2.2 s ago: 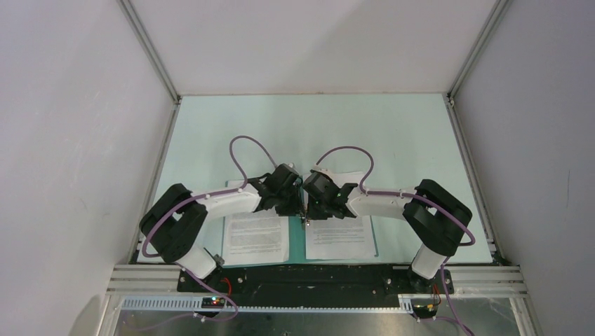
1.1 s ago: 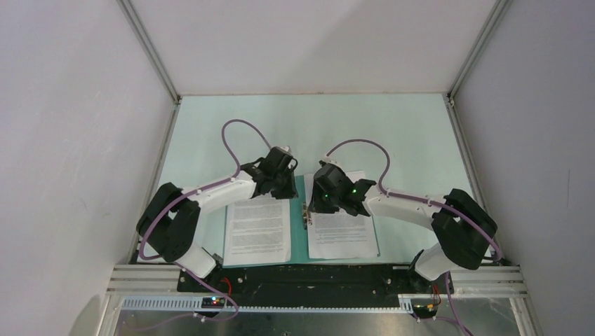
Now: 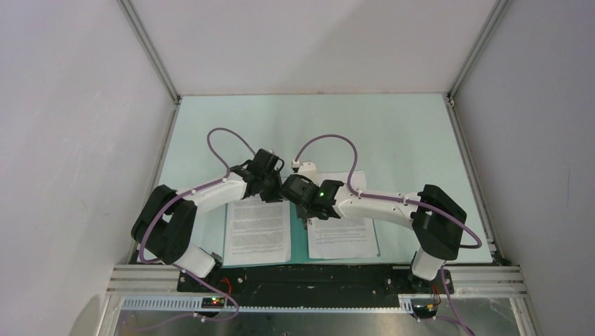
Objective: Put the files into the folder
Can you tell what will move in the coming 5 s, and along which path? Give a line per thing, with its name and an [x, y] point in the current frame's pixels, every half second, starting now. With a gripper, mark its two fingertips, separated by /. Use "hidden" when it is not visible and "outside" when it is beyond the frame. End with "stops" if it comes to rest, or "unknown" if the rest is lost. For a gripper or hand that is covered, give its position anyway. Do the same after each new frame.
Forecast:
robot's left gripper: [283, 199]/[286, 198] [284, 198]/[287, 197] [287, 198]/[290, 197] [292, 206]/[297, 205] [297, 204]/[303, 203] [302, 207]/[306, 206] [305, 207]/[305, 207] [304, 209]/[308, 208] stops
robot's right gripper: [301, 211]/[307, 210] [300, 211]/[304, 210] [305, 213]/[306, 213] [307, 220]/[308, 219] [307, 223]/[308, 223] stops

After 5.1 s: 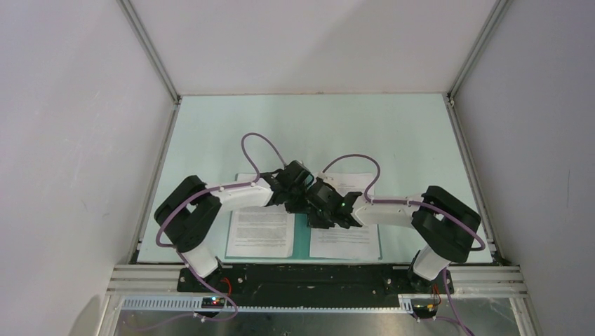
robot's left gripper: [308, 212]/[308, 212] [310, 211]/[310, 211] [311, 211]/[311, 211] [311, 211]/[311, 211] [311, 211]/[311, 211] [311, 212]/[311, 212] [312, 211]/[312, 211] [311, 210]/[312, 210] [297, 191]/[307, 188] [240, 186]/[257, 176] [226, 192]/[244, 180]
robot's right gripper: [310, 224]/[311, 224] [311, 221]/[315, 222] [313, 219]/[315, 220] [315, 220]/[315, 220] [316, 221]/[316, 221] [315, 221]/[315, 221] [314, 221]/[314, 221] [314, 218]/[314, 218] [317, 211]/[327, 212] [307, 209]/[319, 207] [312, 209]/[317, 208]

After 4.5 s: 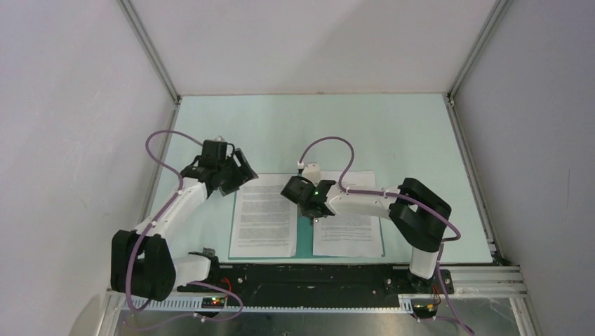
teal folder: [306, 215] [312, 214] [318, 212] [323, 209] [326, 205] [326, 200] [326, 197] [320, 197] [315, 197] stops
printed paper sheet: [265, 215] [270, 215] [276, 215] [281, 214] [284, 210] [285, 204] [286, 199] [282, 194] [278, 189] [277, 186] [283, 186]
printed paper sheet: [347, 213] [352, 211] [356, 208] [361, 205] [364, 201] [364, 198] [363, 195] [353, 198] [342, 201] [334, 203] [333, 204]
robot's left gripper: [239, 187]/[256, 176] [226, 193]/[244, 180] [227, 198]/[248, 184] [233, 204]/[254, 191] [241, 209]/[260, 196] [247, 206]/[265, 194] [255, 196]/[271, 185] [256, 188]/[270, 177] [255, 180]/[268, 169] [268, 170]/[284, 163] [278, 162]/[296, 155]
robot's right gripper: [307, 209]/[319, 207] [312, 208]/[316, 208] [316, 205]/[316, 205] [327, 203]/[327, 203] [330, 197]/[330, 197] [331, 189]/[331, 189] [334, 186]/[334, 186] [333, 192]/[333, 192] [317, 199]/[317, 199] [297, 198]/[299, 198] [301, 176]/[310, 180]

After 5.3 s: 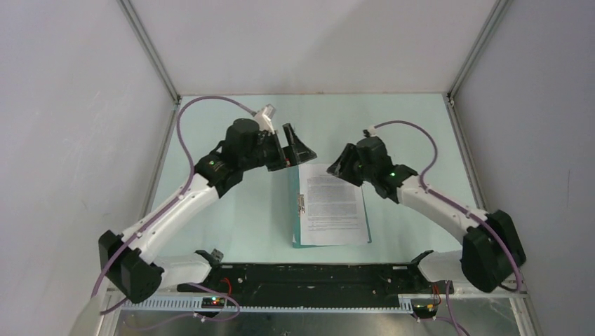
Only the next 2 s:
teal folder: [320, 197] [327, 200] [330, 203] stops
printed paper sheet: [297, 185] [310, 189] hidden hidden hidden
robot's left gripper: [295, 160]/[315, 155] [323, 166]/[343, 160] [328, 157]/[347, 151] [270, 158]/[294, 155] [254, 167]/[280, 165]
robot's right gripper: [329, 170]/[339, 175] [367, 171]/[381, 179] [372, 174]/[390, 185] [351, 175]/[372, 183] [348, 171]/[369, 179]

